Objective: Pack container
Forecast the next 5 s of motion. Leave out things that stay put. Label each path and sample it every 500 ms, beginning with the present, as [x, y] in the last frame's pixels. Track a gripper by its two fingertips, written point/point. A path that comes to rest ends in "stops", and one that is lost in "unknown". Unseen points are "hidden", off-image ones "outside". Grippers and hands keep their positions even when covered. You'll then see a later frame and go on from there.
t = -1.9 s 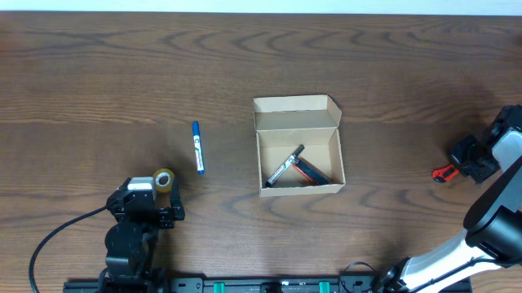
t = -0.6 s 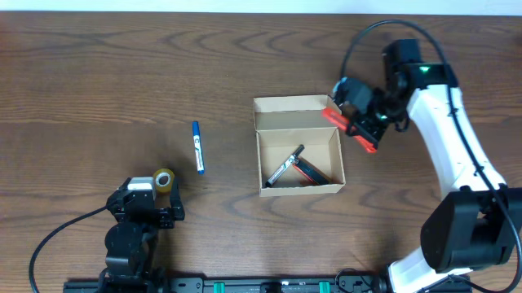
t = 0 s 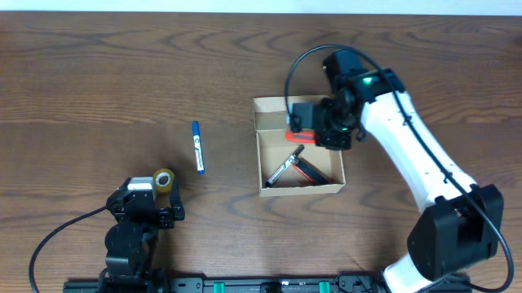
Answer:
red utility knife: [318, 140] [304, 148] [300, 159] [299, 162] [299, 163] [303, 167] stops
robot's left gripper: [133, 180]/[174, 179] [133, 180]/[174, 179] [133, 180]/[174, 179] [133, 180]/[174, 179] [132, 180]/[174, 179] [131, 187]/[173, 182] [139, 161]/[181, 158] [163, 129]/[201, 128] [159, 126]/[197, 123] [174, 133]/[211, 132] [184, 151]/[220, 151]
robot's right gripper: [316, 139]/[316, 139] [302, 144]/[302, 144] [302, 160]/[302, 160] [298, 162]/[298, 162] [298, 171]/[297, 154] [300, 137]/[307, 109] [393, 92]/[437, 74] [411, 90]/[459, 78] [411, 90]/[458, 78] [410, 90]/[458, 78] [415, 90]/[464, 78]

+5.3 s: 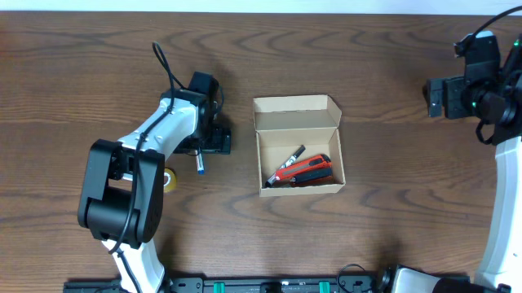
blue-capped marker: [198, 147] [198, 147] [200, 147] [207, 143] [218, 127] hidden hidden hidden hidden hidden hidden
robot's left gripper: [191, 150]/[224, 150] [193, 148]/[224, 148] [190, 152]/[221, 151] [207, 152]/[208, 152] [220, 117]/[221, 117] [275, 145]/[275, 146] [292, 152]/[292, 154] [290, 162]/[290, 163] [289, 159]/[289, 174] [278, 130]/[285, 155] [174, 99]/[207, 113]
robot's right gripper: [427, 89]/[477, 81] [428, 90]/[479, 84] [428, 90]/[479, 84] [429, 89]/[480, 83] [437, 90]/[488, 85] stops

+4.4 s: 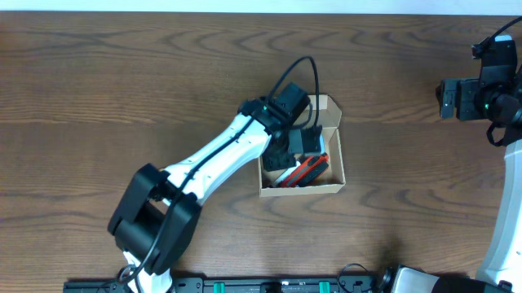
robot's left gripper: [283, 145]/[286, 165] [201, 100]/[232, 121] [149, 154]/[183, 156] [161, 182]/[194, 182] [166, 179]/[199, 179] [168, 180]/[201, 180] [188, 179]/[190, 179] [202, 164]/[203, 164] [253, 145]/[254, 146] [283, 166]/[283, 168] [292, 164]/[292, 165]
robot's right gripper: [439, 91]/[491, 86] [438, 90]/[489, 86] [436, 90]/[487, 85] [435, 91]/[486, 86] [435, 91]/[485, 86] [435, 91]/[485, 86] [435, 91]/[485, 86] [435, 91]/[485, 86] [469, 89]/[520, 97] [491, 94]/outside [490, 95]/outside

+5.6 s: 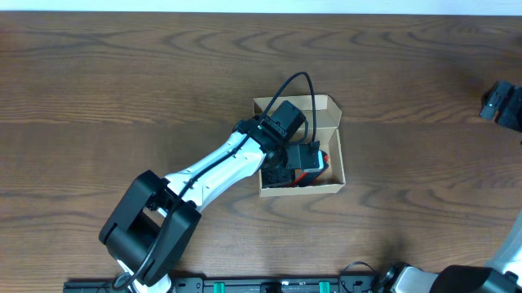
robot's left gripper: [288, 172]/[288, 173] [286, 170]/[287, 182] [282, 155]/[287, 176] [267, 107]/[277, 128] [198, 94]/[199, 95] [218, 126]/[218, 126] [230, 141]/[230, 141] [235, 144]/[236, 144] [237, 141]/[238, 141] [243, 136]/[244, 136] [249, 122]/[249, 122]
robot's right gripper: [488, 96]/outside [485, 96]/outside [484, 94]/outside [439, 85]/[479, 92] [413, 99]/[413, 99] [382, 114]/[382, 114] [367, 117]/[367, 117] [352, 127]/[352, 127] [334, 127]/[334, 127] [331, 121]/[331, 121] [322, 111]/[322, 111]

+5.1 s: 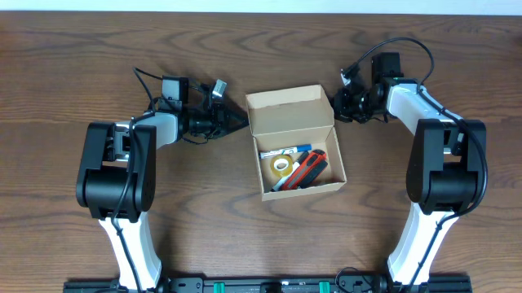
cardboard box with hinged lid: [296, 143] [293, 137] [293, 137] [299, 155] [301, 164] [290, 162] stops
robot's left gripper: [249, 122]/[249, 122] [251, 121]/[251, 121] [256, 119]/[256, 119] [268, 118]/[268, 118] [272, 174]/[273, 174] [255, 162]/[257, 163] [240, 141]/[245, 144] [267, 161]/[270, 164] [274, 173]/[277, 175] [279, 175]/[281, 177] [257, 150]/[268, 161]
robot's right gripper: [321, 111]/[321, 111] [317, 102]/[317, 102] [317, 93]/[317, 93] [319, 91]/[319, 91] [340, 97]/[340, 97] [370, 105]/[371, 105] [371, 106]/[372, 106] [371, 107]/[372, 107] [371, 108]/[372, 108] [371, 108]/[372, 108] [371, 105]/[382, 106]

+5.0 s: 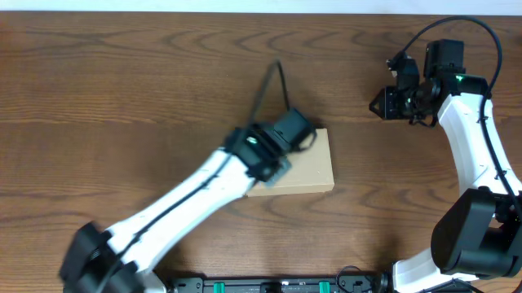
robot's left gripper: [257, 150]/[268, 161] [147, 98]/[171, 102] [145, 152]/[169, 152] [130, 190]/[158, 186] [117, 192]/[162, 185] stops
robot's right gripper: [371, 105]/[382, 106] [391, 90]/[421, 89] [401, 107]/[436, 108] [403, 160]/[445, 165] [400, 169]/[450, 176] [400, 169]/[450, 176] [399, 170]/[449, 177] [383, 155]/[436, 148] [365, 159]/[411, 153] [362, 165]/[405, 162] [362, 165]/[405, 162]

